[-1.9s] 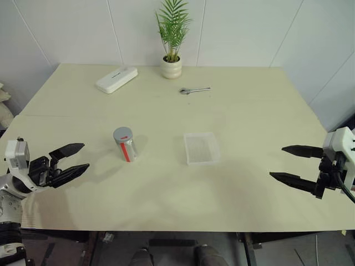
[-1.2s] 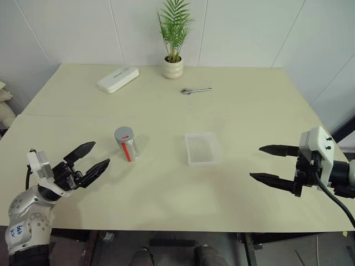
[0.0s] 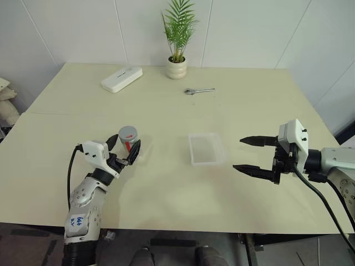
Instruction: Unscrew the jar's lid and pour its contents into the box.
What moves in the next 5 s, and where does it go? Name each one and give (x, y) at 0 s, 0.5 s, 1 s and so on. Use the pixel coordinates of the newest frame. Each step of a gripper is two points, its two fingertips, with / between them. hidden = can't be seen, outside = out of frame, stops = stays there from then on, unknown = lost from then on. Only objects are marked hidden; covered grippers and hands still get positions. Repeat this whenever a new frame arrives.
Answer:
silver jar with red stripe: (131, 147) (133, 146) (140, 154) (158, 144) (175, 143) (177, 145) stops
gray lid with red arrow: (128, 133) (129, 133) (136, 140) (155, 128) (173, 127) (176, 129) (176, 130) (178, 130) (182, 126) (182, 126) (179, 126)
left gripper: (119, 134)/(140, 140) (123, 134)/(140, 137) (131, 139)/(146, 147) (153, 123)/(161, 142) (171, 122)/(178, 142) (175, 124)/(179, 144) (175, 125)/(179, 145) (176, 124)/(180, 145) (180, 121)/(183, 142) (179, 121)/(183, 142) (176, 121)/(181, 143)
right gripper: (240, 140)/(232, 166) (240, 142)/(232, 167) (233, 136)/(222, 162) (207, 98)/(185, 115) (185, 99)/(161, 115) (181, 110)/(159, 127) (176, 115)/(160, 129) (175, 117)/(162, 131) (177, 114)/(167, 130) (176, 113)/(167, 132) (173, 113)/(164, 137)

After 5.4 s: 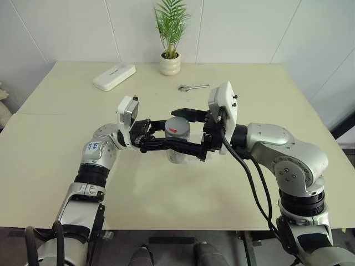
silver jar with red stripe: (177, 145) (176, 147) (175, 149) (173, 150) (170, 150) (169, 147) (171, 146) (172, 148) (172, 152) (171, 153) (168, 152)
gray lid with red arrow: (177, 127) (175, 128) (174, 130) (171, 132) (168, 131) (167, 129) (170, 128) (171, 130) (170, 134) (169, 136) (167, 135)
left gripper: (174, 122)/(179, 144) (172, 124)/(177, 145) (171, 125)/(175, 147) (169, 126)/(173, 148) (166, 126)/(171, 148) (164, 124)/(170, 146) (167, 123)/(173, 144) (168, 125)/(173, 147) (168, 129)/(173, 151) (168, 130)/(172, 153) (166, 130)/(170, 152)
right gripper: (171, 112)/(161, 141) (164, 112)/(154, 140) (160, 114)/(150, 141) (165, 114)/(153, 140) (179, 112)/(166, 136) (188, 98)/(172, 122) (172, 94)/(156, 118) (156, 113)/(145, 141) (151, 116)/(142, 145) (154, 115)/(146, 143) (170, 117)/(162, 144)

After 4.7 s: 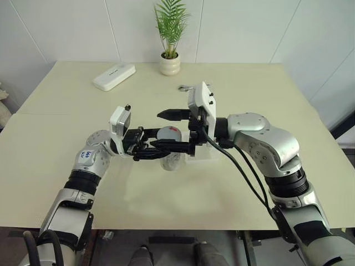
right gripper: (157, 115)/(150, 143) (179, 118)/(170, 145) (180, 105)/(168, 133) (162, 101)/(149, 127) (156, 111)/(145, 136) (163, 115)/(153, 141) (167, 117)/(156, 144) (165, 118)/(157, 143) (164, 119)/(157, 139) (163, 120)/(158, 140) (162, 124)/(158, 145)

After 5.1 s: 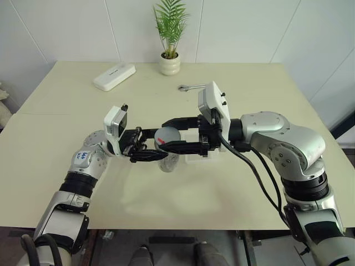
silver jar with red stripe: (168, 154) (168, 153) (167, 152) (166, 151) (168, 149) (169, 151) (169, 155) (170, 158) (166, 147) (167, 132) (168, 117)
gray lid with red arrow: (168, 137) (166, 135) (165, 134) (164, 133) (166, 131) (168, 134) (175, 119) (181, 104) (204, 104) (225, 132) (247, 160)
left gripper: (165, 131)/(169, 155) (164, 130)/(168, 153) (163, 128)/(167, 152) (162, 127)/(166, 151) (163, 126)/(168, 148) (165, 128)/(170, 151) (168, 132)/(171, 155) (170, 137)/(172, 159) (166, 128)/(169, 149) (168, 115)/(173, 137) (170, 103)/(177, 125)
right gripper: (161, 125)/(158, 146) (160, 124)/(157, 145) (158, 122)/(156, 143) (157, 121)/(155, 142) (160, 119)/(156, 139) (163, 121)/(158, 142) (170, 106)/(164, 128) (177, 90)/(171, 113) (202, 92)/(193, 111) (225, 123)/(212, 136) (248, 154)/(232, 161)

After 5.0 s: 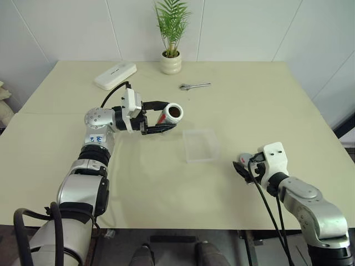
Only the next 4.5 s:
silver jar with red stripe: (168, 117) (182, 120) (201, 105) (209, 114) (214, 114) (218, 110) (207, 100) (174, 95) (169, 112) (164, 129)
gray lid with red arrow: (247, 160) (251, 162) (252, 162) (256, 163) (258, 165) (259, 165) (259, 164) (256, 163) (253, 161) (251, 160)
left gripper: (170, 103)/(177, 125) (193, 114)/(192, 131) (216, 109)/(212, 116) (218, 126)/(215, 117) (220, 130)/(218, 119) (223, 127)/(222, 116) (215, 108)/(214, 106) (174, 80)/(186, 96) (170, 95)/(184, 110) (167, 111)/(181, 125)
right gripper: (248, 154)/(232, 161) (249, 142)/(230, 160) (252, 142)/(233, 160) (252, 143)/(233, 160) (252, 141)/(233, 159) (254, 138)/(234, 156) (253, 140)/(233, 158) (249, 144)/(232, 165) (249, 146)/(234, 169) (250, 148)/(236, 172)

